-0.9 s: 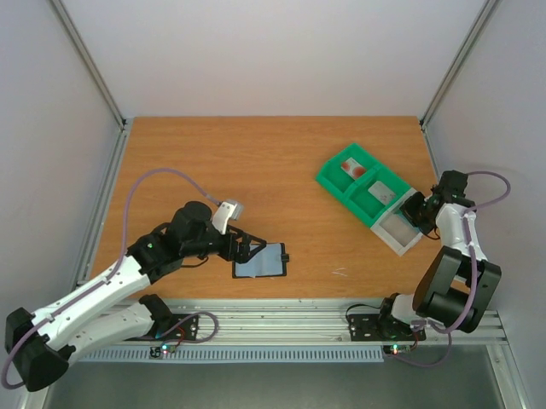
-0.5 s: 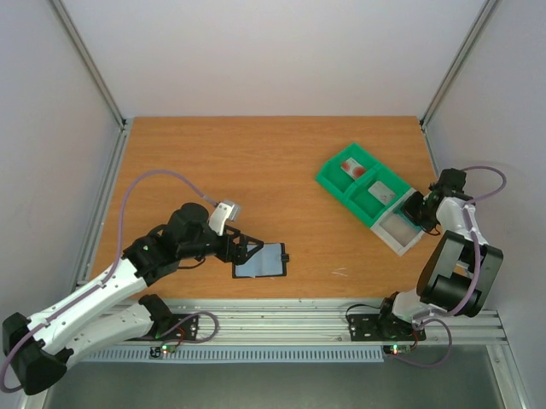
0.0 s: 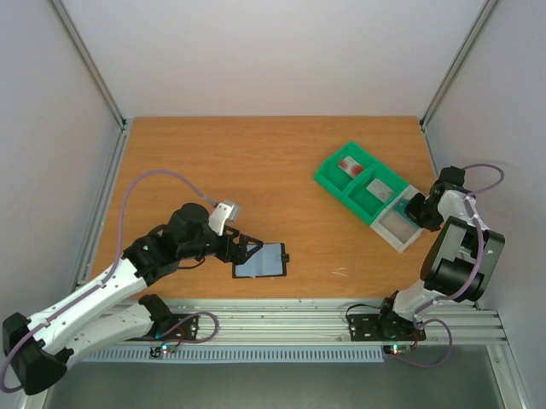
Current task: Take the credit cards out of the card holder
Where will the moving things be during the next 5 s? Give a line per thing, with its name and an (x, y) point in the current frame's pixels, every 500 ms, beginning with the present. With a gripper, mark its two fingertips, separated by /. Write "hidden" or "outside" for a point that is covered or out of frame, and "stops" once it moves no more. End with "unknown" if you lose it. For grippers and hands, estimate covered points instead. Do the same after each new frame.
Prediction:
robot's left gripper: (239, 234)/(261, 246) (237, 234)/(260, 246) (235, 233)/(258, 245) (230, 234)/(255, 245) (215, 230)/(243, 239) (226, 252)/(246, 253) (233, 262)/(249, 260) (239, 261)/(250, 259) (252, 259)/(252, 259) (254, 257)/(257, 255) (223, 238)/(249, 234)
robot's right gripper: (410, 217)/(412, 218) (414, 217)/(419, 218) (418, 216)/(424, 218) (419, 214)/(426, 217) (389, 196)/(398, 198) (328, 216)/(337, 217) (295, 240)/(302, 240) (283, 253)/(289, 252) (283, 253)/(286, 253) (283, 253)/(286, 253) (296, 250)/(303, 249)

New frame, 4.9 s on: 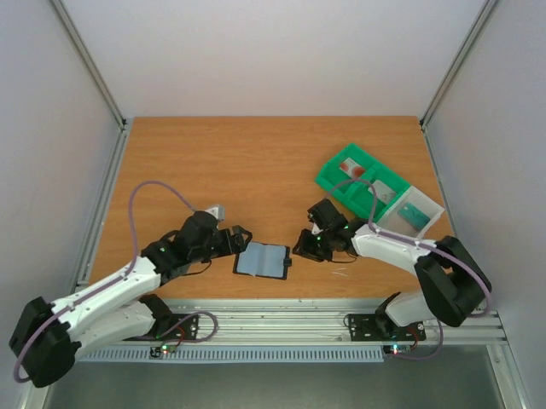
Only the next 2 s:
robot's left gripper: (228, 242)/(251, 237) (210, 219)/(239, 219) (199, 215)/(228, 219) (193, 219)/(221, 223) (192, 220)/(219, 225)
robot's right gripper: (294, 253)/(301, 252) (312, 226)/(330, 220) (325, 228)/(355, 215) (328, 232)/(358, 219) (325, 235)/(354, 223)

